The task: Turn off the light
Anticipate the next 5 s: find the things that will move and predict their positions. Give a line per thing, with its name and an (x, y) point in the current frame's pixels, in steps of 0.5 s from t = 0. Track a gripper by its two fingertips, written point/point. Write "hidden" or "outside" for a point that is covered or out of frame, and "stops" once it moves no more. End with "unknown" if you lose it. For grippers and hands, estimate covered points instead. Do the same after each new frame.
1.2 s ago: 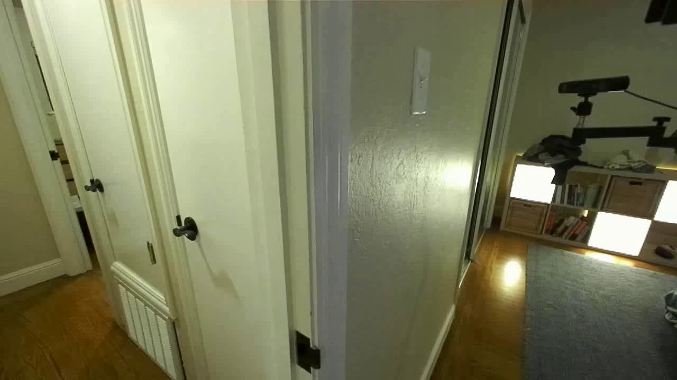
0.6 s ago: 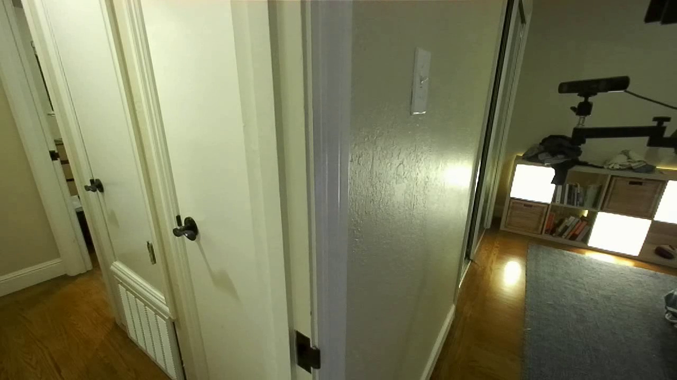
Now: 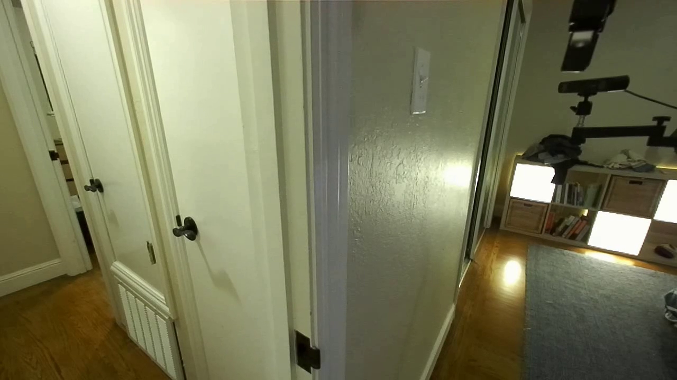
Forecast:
gripper: (576, 67)/(571, 71) (519, 107)/(502, 113) (505, 110)/(487, 116) (468, 126)/(449, 133) (453, 113)/(442, 115) (439, 84)/(438, 84) (442, 61)/(440, 61) (432, 68)/(430, 68) (427, 77)/(425, 77) (429, 98)/(427, 98) (432, 120)/(431, 120)

